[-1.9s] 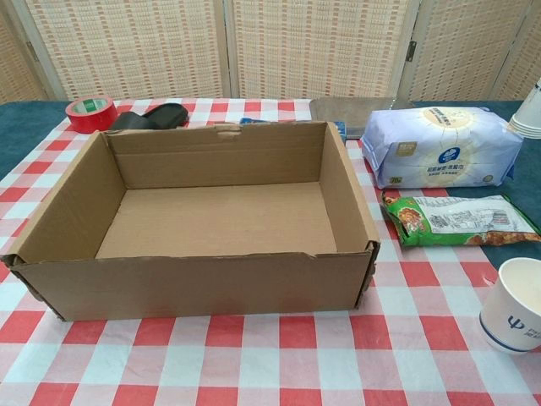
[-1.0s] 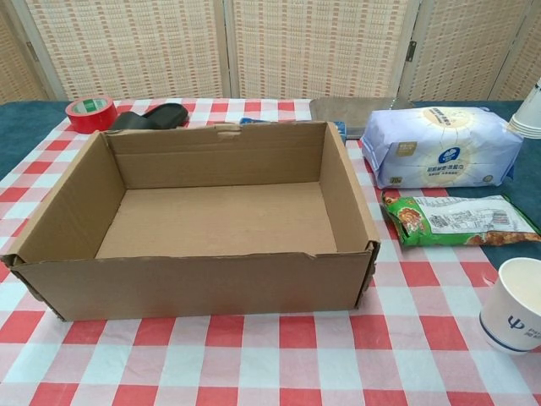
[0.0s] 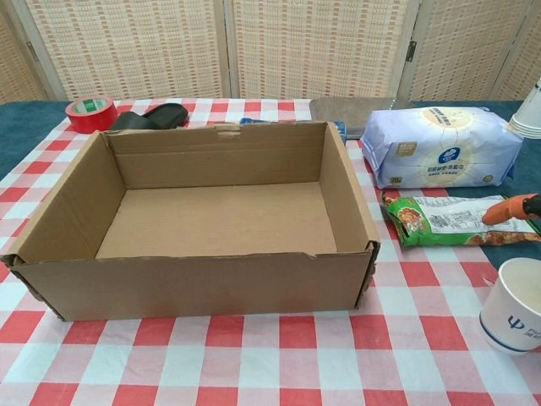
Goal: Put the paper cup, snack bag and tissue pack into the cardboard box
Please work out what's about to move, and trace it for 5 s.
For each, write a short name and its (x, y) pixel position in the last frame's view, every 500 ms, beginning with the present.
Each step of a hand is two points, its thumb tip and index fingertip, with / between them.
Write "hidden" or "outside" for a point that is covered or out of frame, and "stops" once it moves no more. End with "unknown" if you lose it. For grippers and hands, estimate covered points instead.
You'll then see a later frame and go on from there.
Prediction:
white paper cup: (518, 305) (518, 305) (518, 304) (521, 280) (478, 167) (363, 72) (289, 145) (287, 198) (270, 229) stops
robot hand with orange fingertips: (539, 313)/(484, 221) (537, 334)/(476, 247) (528, 341)/(479, 270) (520, 311)/(495, 260) (474, 202)/(452, 149) (352, 109)/(332, 57) (305, 159)/(267, 100) (402, 148)/(344, 60) (487, 175)/(422, 80) (513, 227)/(456, 145) (500, 243)/(445, 167)

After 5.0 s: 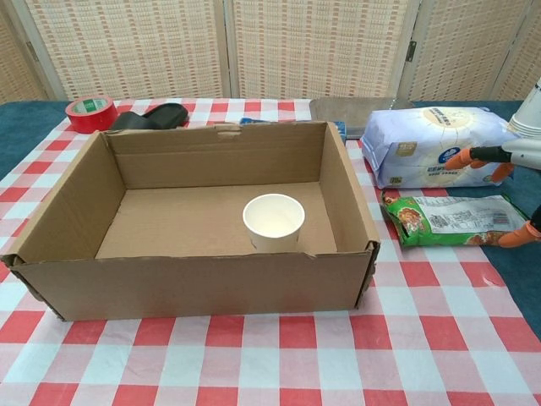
white paper cup: (274, 229) (274, 229) (274, 229) (274, 229) (274, 229) (274, 229) (274, 229) (274, 229) (274, 229) (294, 231) (302, 230)
green and orange snack bag: (459, 221) (459, 221) (459, 221) (459, 223) (470, 225) (475, 195) (439, 107) (342, 50) (247, 152) (149, 230) (126, 240)
robot hand with orange fingertips: (500, 243)/(445, 167) (488, 243)/(438, 172) (475, 247)/(429, 185) (464, 250)/(426, 198) (458, 235)/(442, 205) (460, 203)/(455, 173) (421, 116)/(415, 81) (327, 60)/(319, 19) (245, 130)/(217, 75) (278, 129)/(229, 40) (399, 105)/(356, 18)

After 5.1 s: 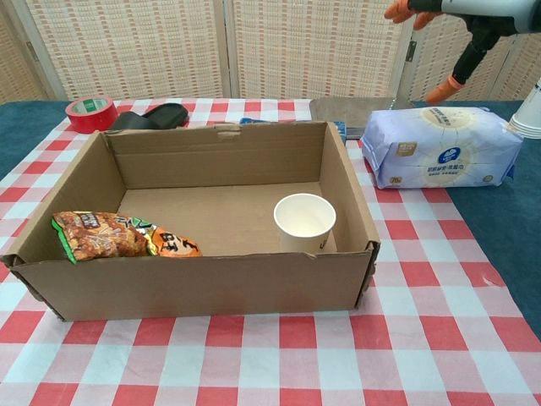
lavender tissue pack: (440, 147) (440, 147) (440, 147) (440, 148) (434, 123) (417, 57) (346, 35) (272, 60) (242, 106) (235, 170) (232, 200)
robot hand with orange fingertips: (428, 101)/(386, 16) (455, 128)/(415, 57) (454, 149)/(416, 87) (448, 165)/(416, 110) (433, 147)/(411, 97) (414, 89)/(398, 30) (351, 71)/(329, 6) (285, 100)/(259, 24) (263, 140)/(216, 46) (263, 148)/(203, 45) (349, 97)/(295, 17)

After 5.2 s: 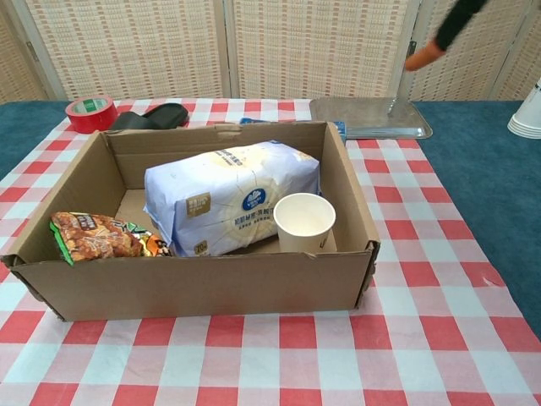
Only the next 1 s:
robot's right hand: (389, 2) outside outside

